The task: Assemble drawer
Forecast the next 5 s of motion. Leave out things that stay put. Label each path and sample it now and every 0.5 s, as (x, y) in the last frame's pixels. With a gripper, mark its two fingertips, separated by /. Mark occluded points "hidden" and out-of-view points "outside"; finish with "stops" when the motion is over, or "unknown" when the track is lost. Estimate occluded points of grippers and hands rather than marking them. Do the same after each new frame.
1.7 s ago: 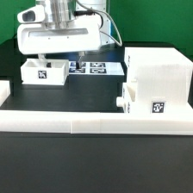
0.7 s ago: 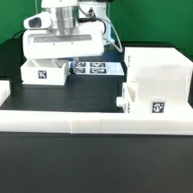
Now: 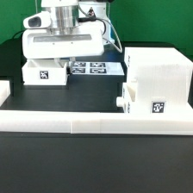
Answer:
white drawer with knob: (46, 72) (52, 69) (57, 67) (60, 68) (67, 71) (82, 73) (94, 78) (100, 81) (101, 82) (103, 82) (105, 82)
gripper: (65, 74)/(66, 74) (75, 68)/(77, 68) (77, 65)/(79, 65) (78, 66)/(80, 66) (79, 69)/(80, 69) (82, 69)/(82, 69) (83, 72)/(83, 71) (91, 77)/(91, 76) (92, 78)/(93, 78) (94, 78)/(94, 78) (96, 78)/(96, 77)

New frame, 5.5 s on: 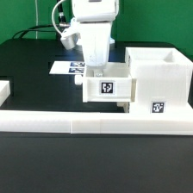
white drawer with knob: (107, 82) (110, 83) (113, 84) stops
gripper: (98, 78)/(98, 77) (104, 79)/(104, 79) (106, 79)/(106, 79) (106, 80)/(106, 79) (108, 79)/(108, 78) (107, 79)/(107, 78) (108, 79)/(108, 78) (106, 80)/(106, 79) (106, 80)/(107, 71) (89, 62)/(90, 53) (79, 64)/(79, 55)

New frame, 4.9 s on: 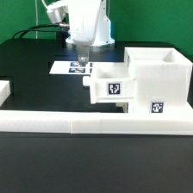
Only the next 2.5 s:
white drawer with knob: (114, 83) (114, 83) (114, 83) (122, 82) (135, 82) (148, 83)
gripper: (83, 62)/(84, 53) (62, 74)/(63, 63) (72, 81)/(73, 70) (96, 84)/(97, 72) (102, 85)/(101, 73) (120, 89)/(116, 76)

